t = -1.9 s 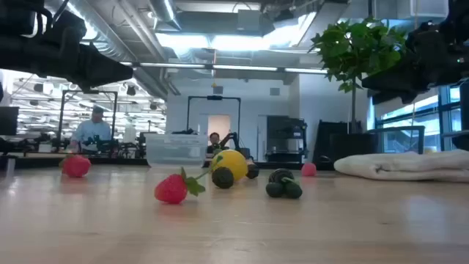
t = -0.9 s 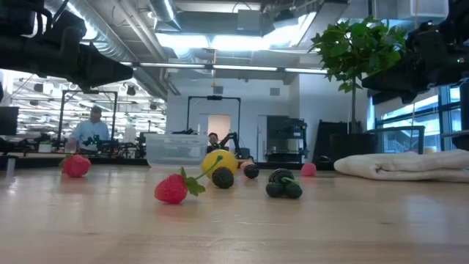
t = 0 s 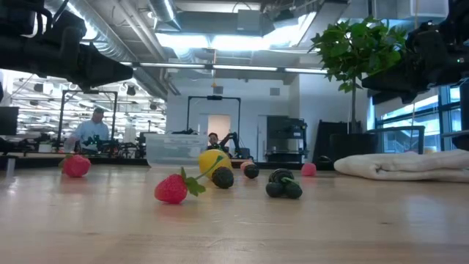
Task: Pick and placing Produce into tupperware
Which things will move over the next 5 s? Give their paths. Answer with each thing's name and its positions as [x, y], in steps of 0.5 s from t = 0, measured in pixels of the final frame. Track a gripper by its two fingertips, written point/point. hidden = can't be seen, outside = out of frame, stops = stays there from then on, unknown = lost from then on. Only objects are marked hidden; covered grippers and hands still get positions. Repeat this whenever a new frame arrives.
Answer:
large yellow lemon: [215, 165] [222, 165] [230, 166] [226, 166] [218, 165] [213, 165] [213, 165] [221, 166] [231, 166] [228, 166] [218, 165]
robot's left gripper: [132, 76]/[133, 73] [132, 76]/[133, 73] [132, 76]/[133, 73] [132, 76]/[133, 73] [132, 76]/[133, 73] [132, 76]/[133, 73] [133, 75]/[133, 71] [133, 81]/[132, 72] [128, 85]/[124, 80] [109, 133]/[100, 132] [95, 157]/[86, 159]

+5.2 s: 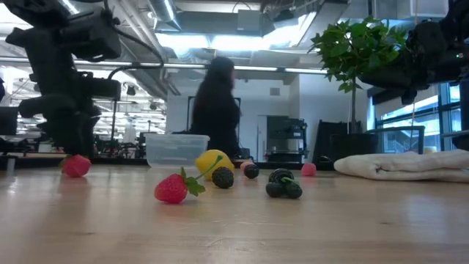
pink raspberry: hidden [69, 164] hidden hidden hidden hidden hidden hidden [184, 142] [187, 153] [189, 161]
large yellow lemon: [214, 165] [212, 165] [217, 165] [225, 166] [229, 166] [221, 166] [214, 165] stops
robot's left gripper: [89, 160]/[82, 163] [58, 165]/[54, 168] [67, 165]/[64, 167] [71, 169]/[68, 173] [72, 174]/[70, 176] [105, 150]/[105, 150] [180, 83]/[183, 83] [179, 112]/[182, 112] [185, 133]/[188, 134] [181, 146]/[186, 146] [180, 137]/[190, 137]

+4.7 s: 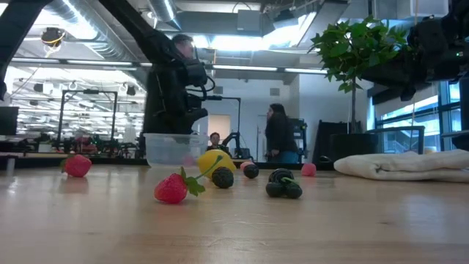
red strawberry: [76, 166] [76, 166] [76, 166] [76, 166] [76, 166] [76, 166] [77, 166] [75, 166] [117, 133] [179, 82] [177, 108]
robot's left gripper: [181, 145]/[187, 145] [187, 109]/[197, 108] [169, 62]/[171, 52] [129, 105]/[111, 96] [100, 138]/[77, 135] [97, 155]/[76, 157] [89, 167]/[70, 170] [81, 176]/[67, 179] [116, 145]/[109, 147] [177, 86]/[180, 87] [177, 114]/[182, 115]

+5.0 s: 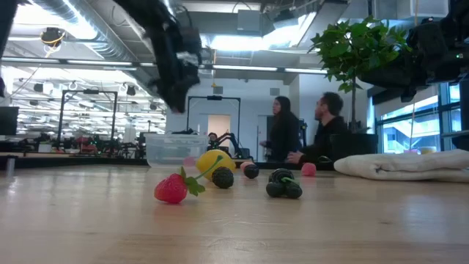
red strawberry: [177, 108] [171, 132] [165, 156] [164, 161] stops
robot's left gripper: [177, 114]/[182, 115] [172, 148]/[177, 150] [170, 150]/[178, 153] [169, 117]/[181, 117] [136, 81]/[144, 71] [51, 87]/[65, 88] outside outside outside outside outside

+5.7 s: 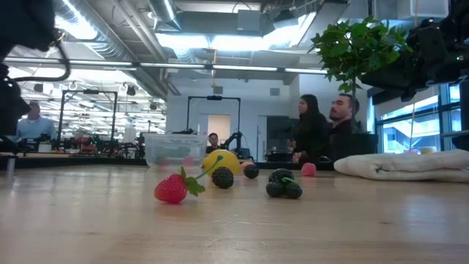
small yellow fruit: hidden hidden [194, 91] [189, 104] [183, 131] [180, 149] [182, 158] stops
robot's left gripper: outside [106, 136]/[126, 116] [200, 96]/[208, 84] [187, 110]/[197, 108] [180, 137]/[191, 139] [175, 146]/[187, 148] [176, 142]/[188, 144] [205, 88]/[211, 85] [217, 113]/[213, 114] [216, 149]/[210, 152] [217, 164]/[209, 166]

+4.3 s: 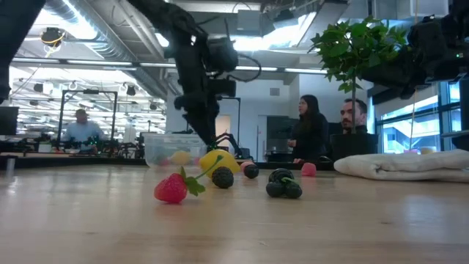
robot's left gripper: [213, 144]/[209, 145] [219, 156]/[212, 158] [217, 167]/[210, 169] [217, 167]/[211, 169] [216, 175]/[210, 177] [215, 175]/[211, 177] [207, 165]/[206, 166] [203, 105]/[204, 105] [185, 117]/[188, 117] [179, 152]/[183, 153] [177, 154]/[184, 155]

